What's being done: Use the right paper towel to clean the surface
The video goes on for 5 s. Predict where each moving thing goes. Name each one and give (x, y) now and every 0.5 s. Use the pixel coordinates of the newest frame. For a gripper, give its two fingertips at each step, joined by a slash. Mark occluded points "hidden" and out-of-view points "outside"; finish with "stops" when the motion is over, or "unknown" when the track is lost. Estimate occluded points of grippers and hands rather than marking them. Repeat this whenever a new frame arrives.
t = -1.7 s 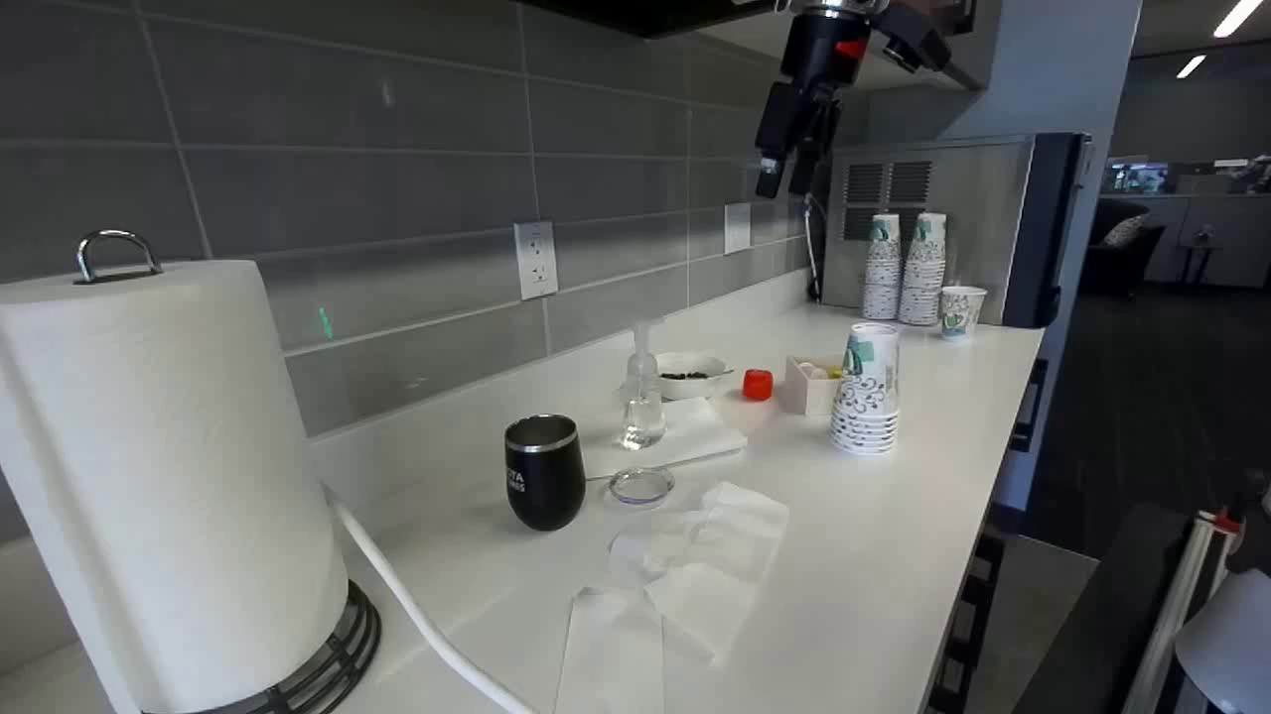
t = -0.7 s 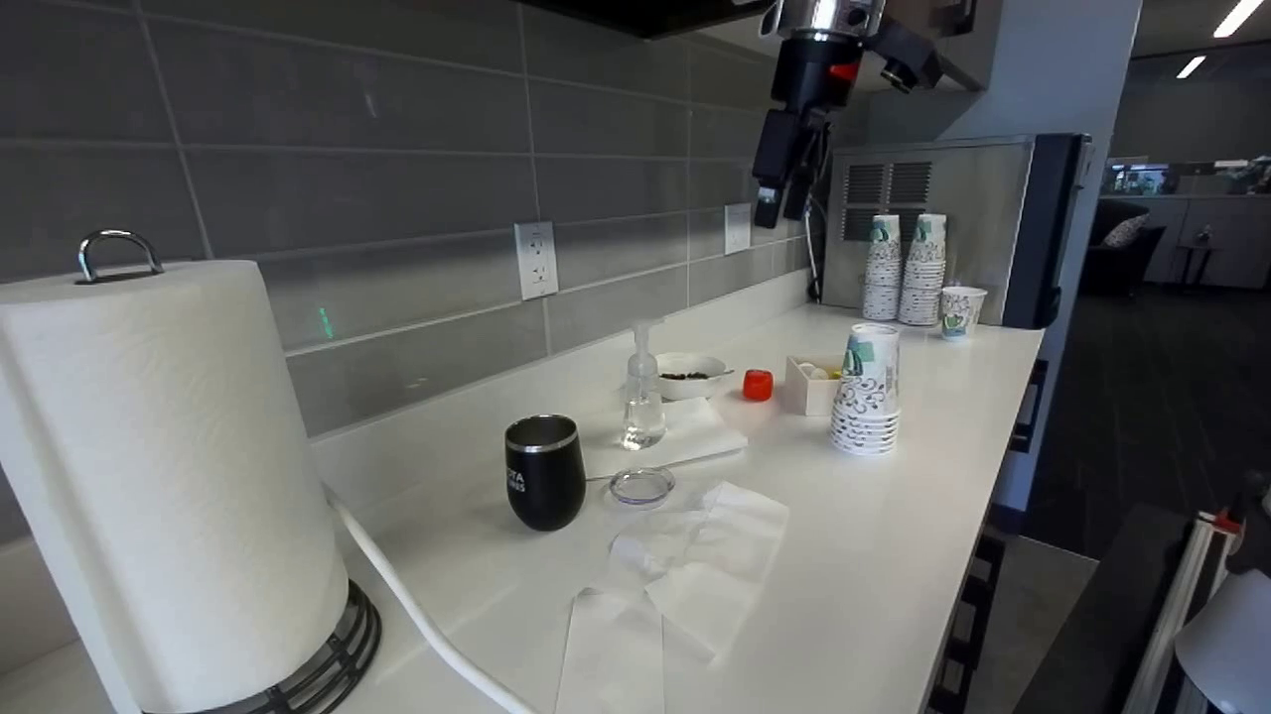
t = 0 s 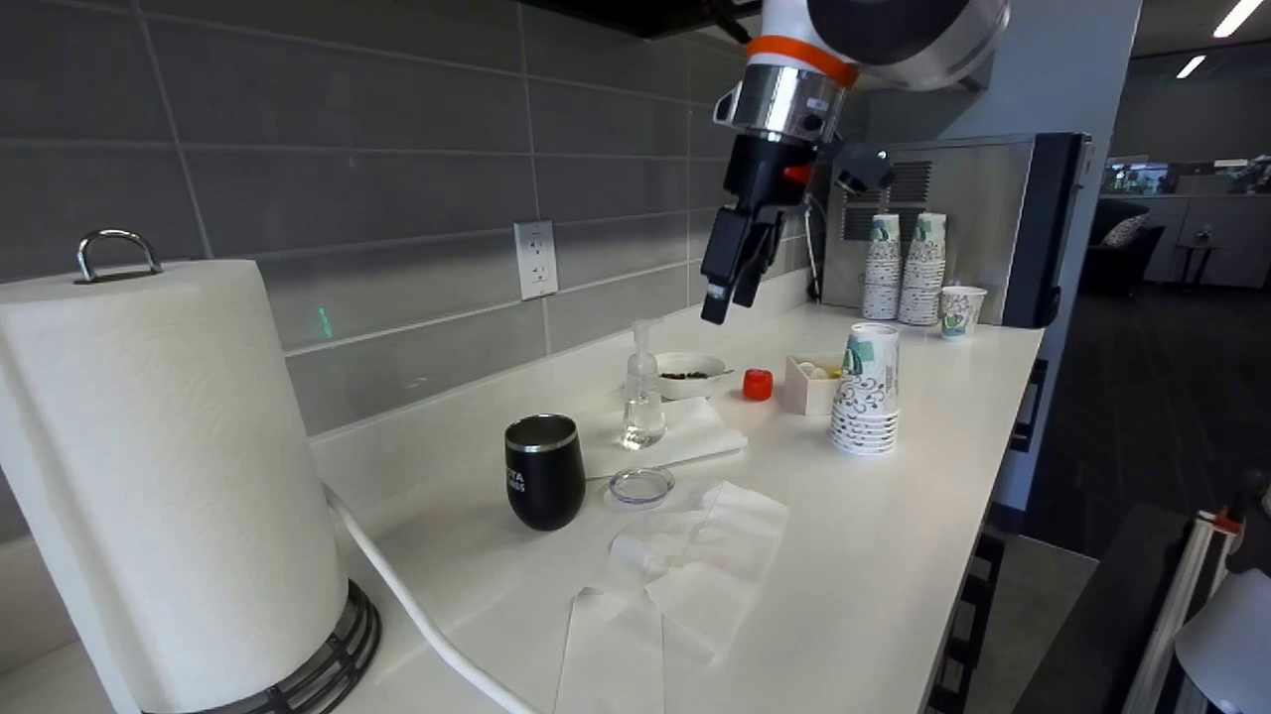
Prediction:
crumpled white paper towel: (701, 561) (701, 561) (701, 561) (701, 561) (699, 562) (684, 565) (670, 564) (655, 573) (624, 629) (703, 616) (767, 597)
folded white paper towel: (610, 658) (610, 658) (610, 658) (610, 658) (609, 659) (603, 664) (599, 668) (592, 671) (586, 698) (613, 701) (638, 704)
gripper: (740, 306)/(714, 323) (723, 395)/(696, 419) (733, 465)/(704, 497) (734, 493)/(702, 530) (727, 506)/(694, 543) (712, 526)/(696, 544) (701, 533)/(700, 534) (685, 539)/(685, 539) (669, 581)/(669, 582) (756, 602)/(755, 602) (809, 564)/(809, 564)

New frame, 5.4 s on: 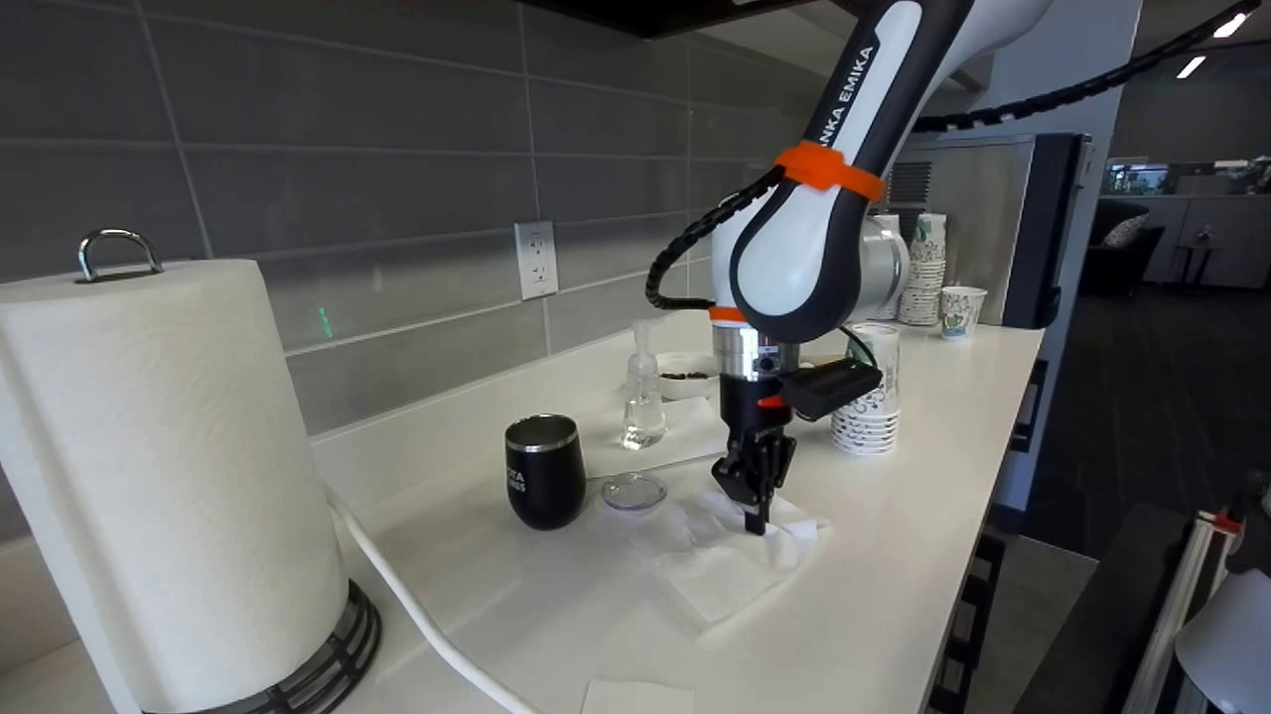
crumpled white paper towel: (733, 549) (701, 568) (739, 555) (783, 540) (814, 525) (765, 509) (754, 525) (821, 549) (834, 530) (811, 492) (766, 483)
gripper: (758, 529)/(758, 530) (729, 543)/(729, 543) (779, 566)/(779, 567) (862, 552)/(862, 552) (843, 504)/(843, 504) (789, 487)/(789, 487) (769, 506)/(769, 506) (854, 532)/(853, 533) (892, 514)/(892, 515) (845, 476)/(844, 476) (782, 475)/(782, 475)

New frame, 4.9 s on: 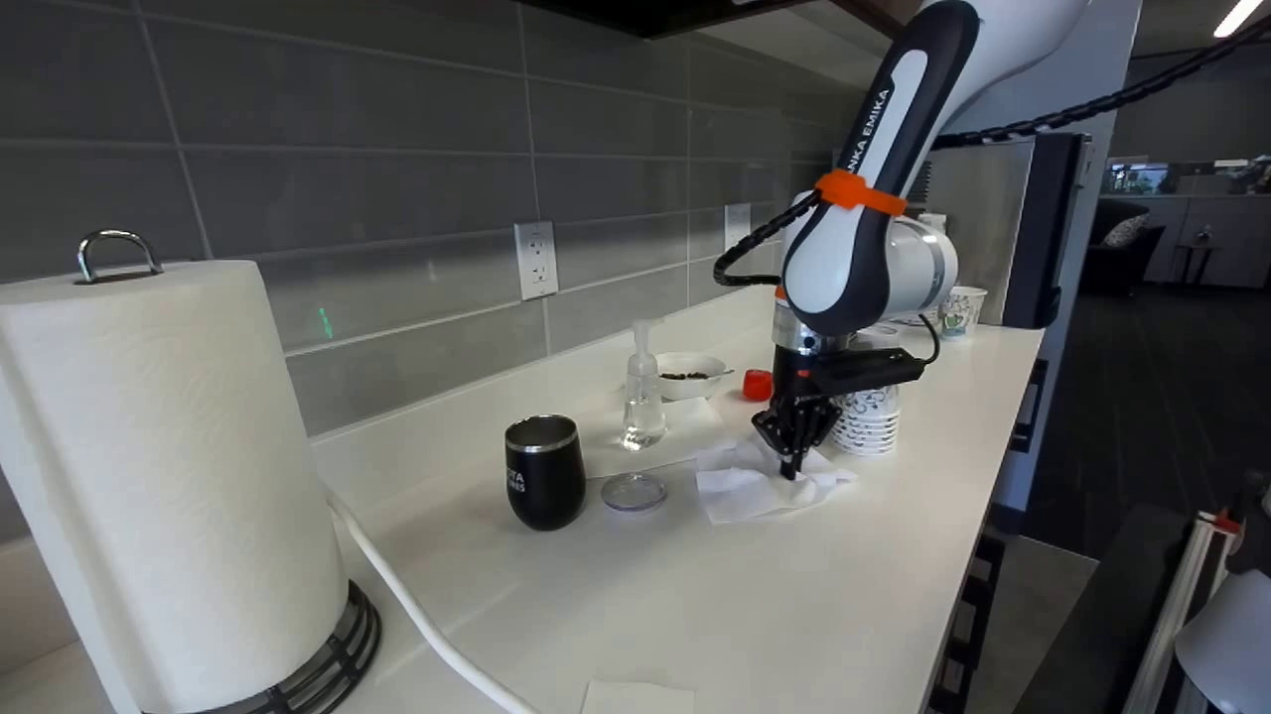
crumpled white paper towel: (769, 482) (757, 492) (822, 522) (873, 504) (861, 485) (818, 466) (779, 466) (759, 474) (798, 519) (853, 542) (814, 544)
gripper: (788, 475)/(788, 475) (773, 489)/(773, 489) (850, 510)/(850, 510) (920, 503)/(920, 503) (898, 468)/(897, 469) (848, 449)/(848, 449) (801, 459)/(800, 459) (766, 474)/(766, 474) (826, 506)/(826, 506) (892, 529)/(891, 529) (830, 501)/(830, 501)

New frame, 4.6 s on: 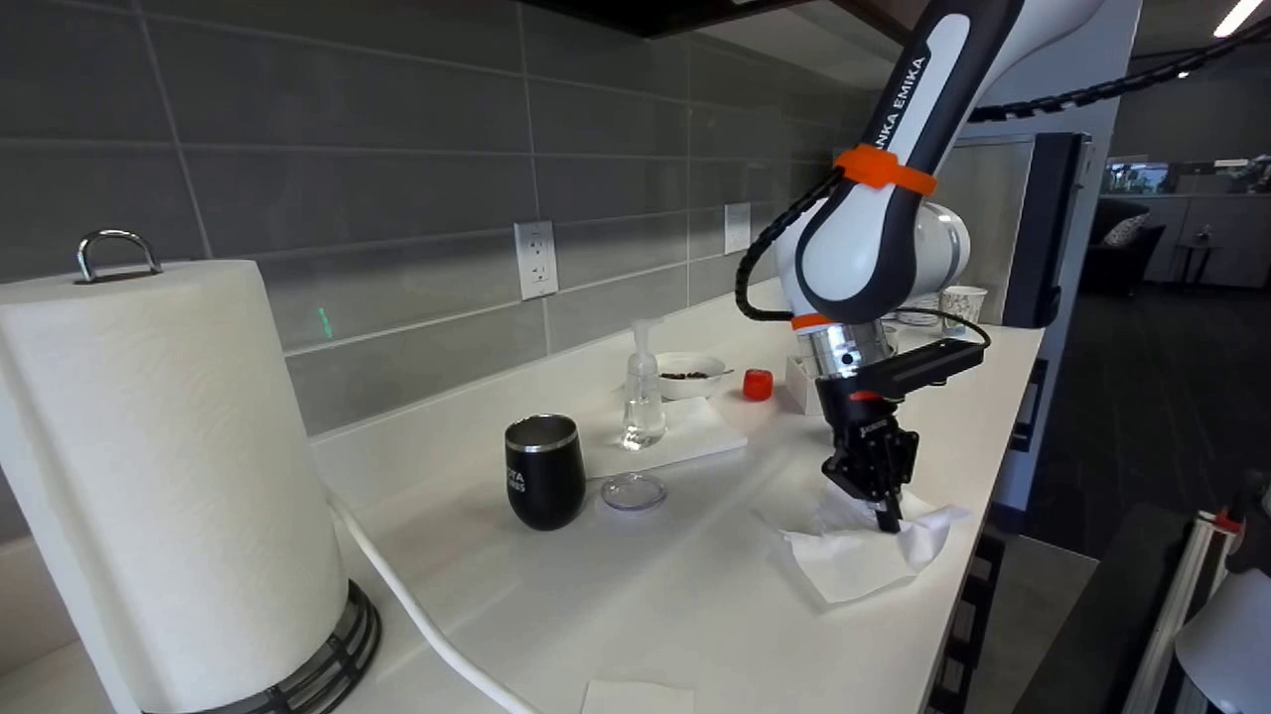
crumpled white paper towel: (864, 545) (801, 544) (738, 542) (724, 547) (742, 557) (755, 544) (707, 556) (712, 601) (690, 595) (660, 575) (628, 561)
gripper: (892, 527)/(892, 528) (814, 498)/(814, 498) (755, 508)/(754, 509) (740, 538)/(740, 539) (766, 543)/(766, 543) (784, 524)/(784, 525) (735, 530)/(735, 531) (738, 569)/(738, 570) (787, 545)/(786, 546) (731, 512)/(731, 512) (654, 500)/(654, 501)

